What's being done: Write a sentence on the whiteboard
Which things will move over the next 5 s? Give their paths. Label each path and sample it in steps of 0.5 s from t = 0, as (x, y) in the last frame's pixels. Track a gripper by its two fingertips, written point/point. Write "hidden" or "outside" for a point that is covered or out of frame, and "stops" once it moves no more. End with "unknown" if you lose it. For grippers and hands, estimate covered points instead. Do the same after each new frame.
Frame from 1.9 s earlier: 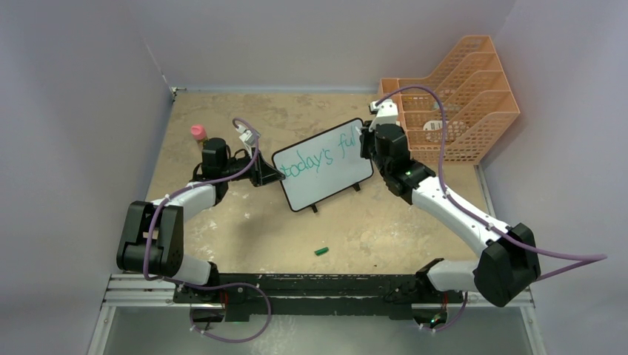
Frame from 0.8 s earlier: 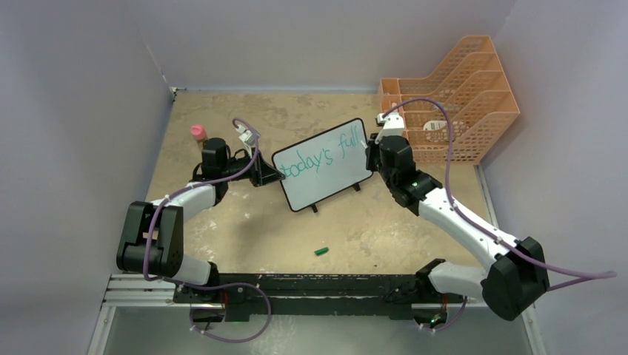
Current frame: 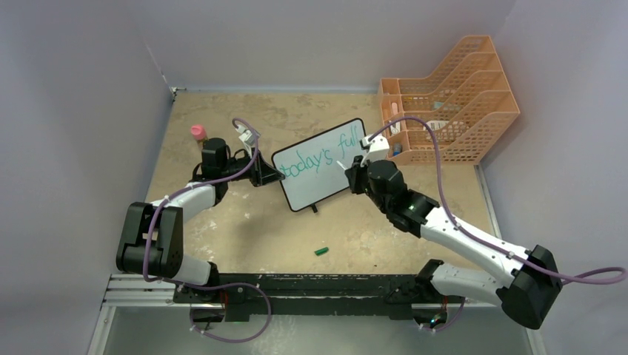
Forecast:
white marker with green ink: (348, 172) (333, 189) (319, 202) (313, 205) (310, 205) (309, 204) (308, 203) stops
robot's right gripper: (347, 170)/(350, 169) (330, 188)/(333, 187) (316, 201)/(319, 200) (307, 206)/(309, 205) stops

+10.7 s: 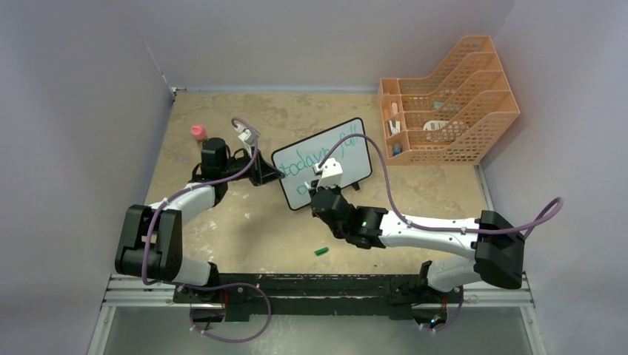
robot's right gripper: (312, 191)/(315, 191) (317, 186)/(319, 186) (316, 186)/(318, 186) (315, 186)/(318, 185) (314, 186)/(317, 185) (314, 186)/(316, 185) (313, 188)/(316, 187) (315, 195)/(317, 194) (315, 205)/(317, 204) (313, 207)/(316, 206) (315, 194)/(318, 193)

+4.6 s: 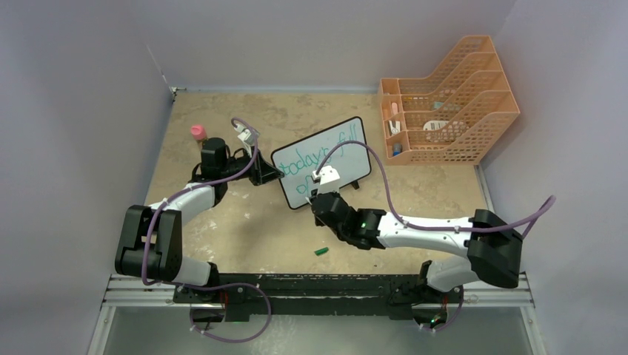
white marker with green ink: (315, 204) (316, 194) (314, 191) (312, 190) (313, 189) (317, 185) (324, 187) (331, 185) (335, 183) stops
robot's right gripper: (313, 204)/(316, 203) (315, 193)/(318, 192) (312, 191)/(314, 190) (309, 192)/(312, 191) (312, 191)/(314, 190) (317, 188)/(319, 187) (321, 184)/(323, 184) (333, 184)/(335, 183) (334, 182)/(336, 182) stops

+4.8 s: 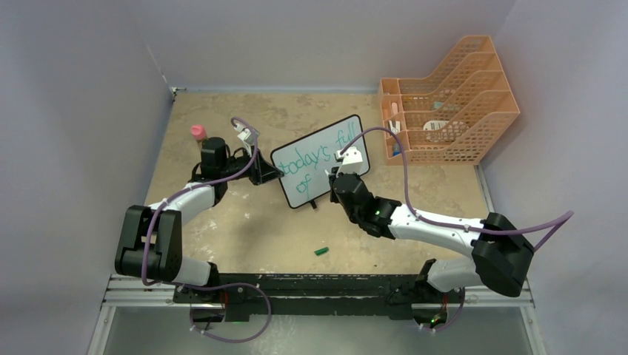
robot's right gripper: (331, 179)/(334, 178) (331, 179)/(334, 178) (333, 179)/(335, 179) (335, 182)/(338, 182) (334, 184)/(337, 183) (333, 182)/(335, 181) (332, 181)/(335, 181) (333, 183)/(335, 183) (334, 187)/(337, 186) (334, 190)/(336, 189) (330, 191)/(333, 191)

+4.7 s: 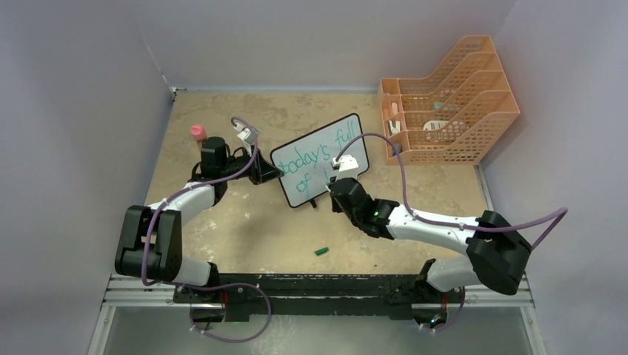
white marker with green ink: (333, 189) (330, 189) (333, 183) (337, 178) stops
robot's right gripper: (332, 192)/(334, 191) (329, 189)/(331, 188) (332, 183)/(334, 182) (335, 178)/(337, 177) stops

